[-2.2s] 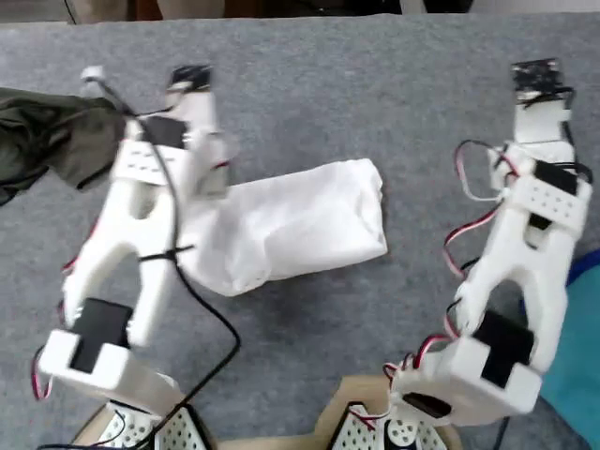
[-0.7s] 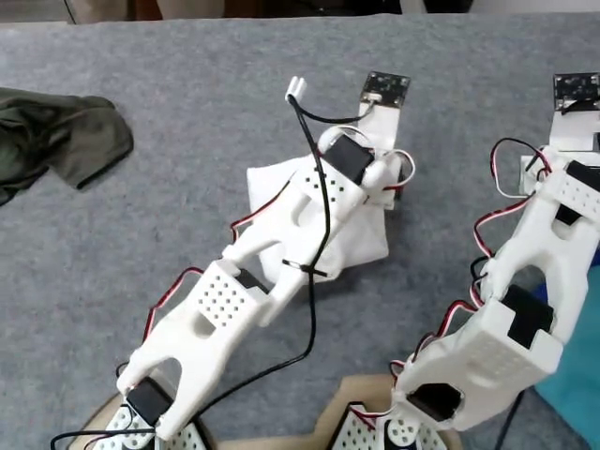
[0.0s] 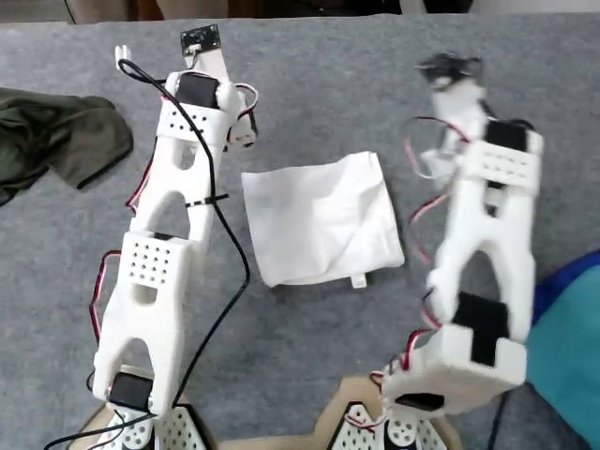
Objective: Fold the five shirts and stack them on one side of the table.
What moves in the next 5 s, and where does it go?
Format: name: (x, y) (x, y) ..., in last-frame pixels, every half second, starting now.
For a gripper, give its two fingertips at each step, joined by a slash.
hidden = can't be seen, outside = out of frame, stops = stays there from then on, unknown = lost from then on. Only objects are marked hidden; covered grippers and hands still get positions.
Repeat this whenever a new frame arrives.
left gripper: (219, 150)/(236, 148) (169, 156)/(186, 151) (119, 162)/(135, 155) (121, 164)/(137, 157) (124, 166)/(140, 159) (153, 171)/(169, 165) (200, 178)/(216, 174) (247, 184)/(263, 183) (259, 196)/(275, 195) (262, 208)/(278, 207) (224, 203)/(240, 202)
right gripper: (457, 184)/(472, 175) (391, 189)/(408, 179) (326, 195)/(344, 182) (337, 207)/(354, 194) (369, 225)/(385, 212) (396, 240)/(412, 228) (411, 252)/(427, 241) (427, 264)/(443, 253) (417, 264)/(433, 253) (400, 262)/(417, 251) (413, 262)/(430, 254)

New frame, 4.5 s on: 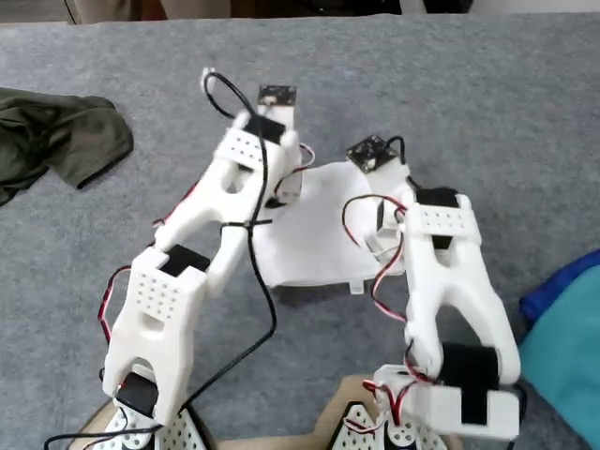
white shirt: (322, 224) (322, 224) (322, 223) (322, 223) (322, 223) (322, 223) (322, 223) (322, 223) (324, 224) (323, 220) (378, 220)
left gripper: (262, 208)/(278, 207) (224, 203)/(240, 202) (185, 197)/(201, 197) (138, 215)/(154, 215) (115, 242)/(131, 243) (115, 246)/(131, 247) stops
right gripper: (400, 262)/(417, 251) (413, 262)/(430, 254) (426, 262)/(443, 258) (424, 274)/(442, 273) (383, 265)/(400, 272) (365, 250)/(383, 267) (364, 245)/(382, 267) (361, 242)/(380, 265) (362, 247)/(378, 263) (365, 253)/(370, 259) (415, 252)/(421, 258)

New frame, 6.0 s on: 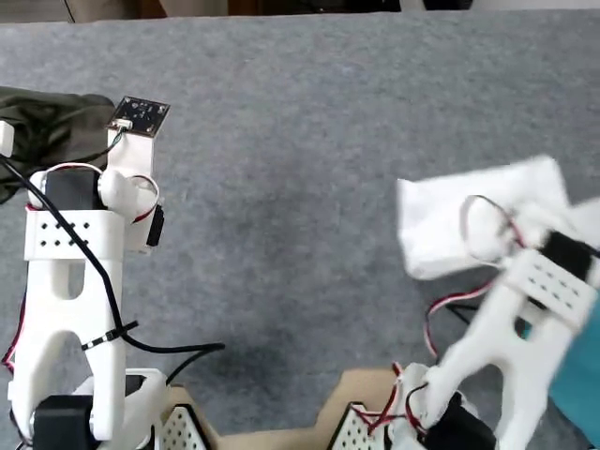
white shirt: (486, 218) (564, 287) (591, 324) (583, 342) stops
dark olive green shirt: (47, 137) (47, 137) (47, 137) (47, 137) (47, 137) (47, 137) (47, 137) (47, 137) (48, 137) (54, 137) (134, 153)
left gripper: (115, 247)/(131, 250) (114, 246)/(130, 249) (113, 246)/(129, 248) (113, 246)/(129, 248) (113, 246)/(129, 248) (34, 228)/(50, 226) outside outside outside (82, 127)/(90, 124) (212, 154)/(219, 154)
right gripper: (517, 251)/(521, 257) outside outside outside outside (480, 197)/(498, 202) (430, 180)/(448, 182) (367, 159)/(385, 157) (342, 150)/(360, 147) (359, 149)/(377, 147) (441, 152)/(458, 154)

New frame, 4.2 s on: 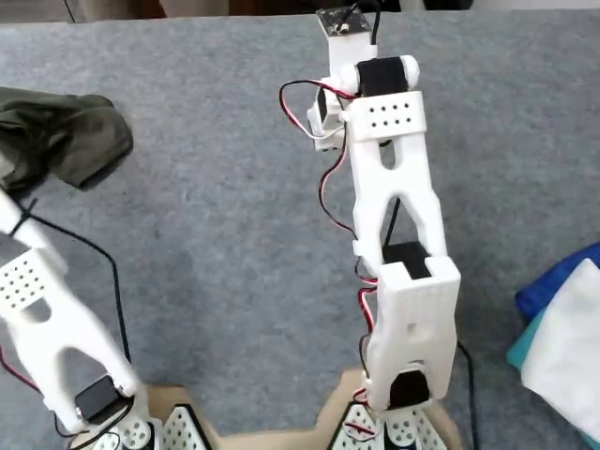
dark olive green shirt: (49, 138) (58, 137) (184, 164) (226, 176) (240, 182) stops
left gripper: outside (82, 127)/(90, 124) (299, 172)/(306, 174) (280, 171)/(297, 176) (193, 158)/(212, 157) (145, 197)/(163, 192) (98, 236)/(113, 227) (75, 250)/(90, 239) (70, 248)/(84, 236) (64, 246)/(78, 234) (62, 246)/(76, 233)
right gripper: (342, 150)/(360, 147) (370, 148)/(388, 147) (487, 155)/(505, 158) (517, 170)/(535, 169) (481, 198)/(495, 187) (432, 242)/(440, 227) (383, 287)/(386, 268) (362, 304)/(362, 284) (360, 304)/(360, 283) stops

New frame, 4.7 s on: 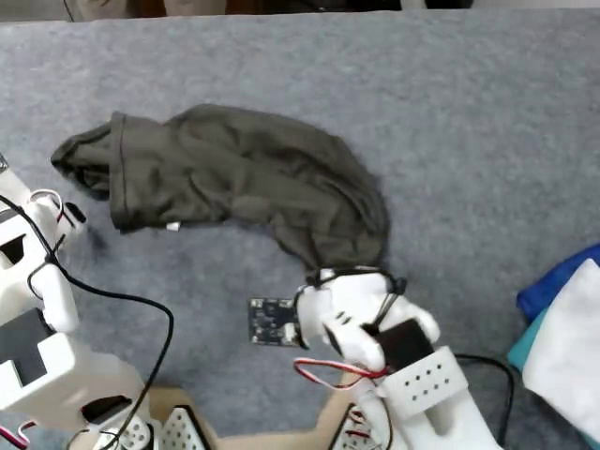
right gripper: (356, 303)/(356, 282) (356, 304)/(356, 286) (356, 305)/(356, 289) (356, 306)/(356, 291) (356, 307)/(356, 293) (354, 310)/(354, 297) (351, 314)/(350, 301) (349, 316)/(348, 303) (348, 318)/(346, 304) (355, 315)/(354, 297) (363, 314)/(363, 292)

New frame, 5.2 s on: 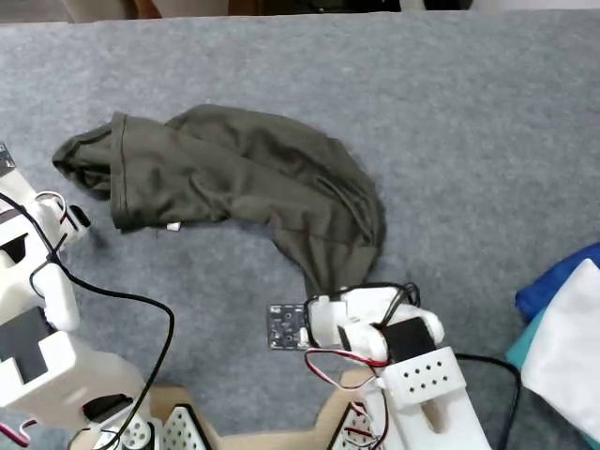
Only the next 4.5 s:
dark olive green shirt: (242, 186) (242, 186) (242, 186) (242, 186) (242, 186) (239, 184) (236, 181) (232, 179) stops
left gripper: (65, 247)/(79, 235) (65, 247)/(79, 235) (65, 247)/(79, 235) (65, 247)/(79, 235) (65, 247)/(79, 235) (62, 240)/(77, 228) (60, 231)/(74, 218) (57, 221)/(72, 208) (82, 229)/(99, 216) (114, 241)/(134, 228)
right gripper: (366, 317)/(366, 295) (356, 322)/(356, 301) (353, 311)/(352, 291) (353, 312)/(352, 295) (353, 313)/(352, 299) (357, 299)/(356, 288) (362, 282)/(362, 272) (367, 264)/(367, 257) (367, 246)/(368, 239) (366, 228)/(368, 221)

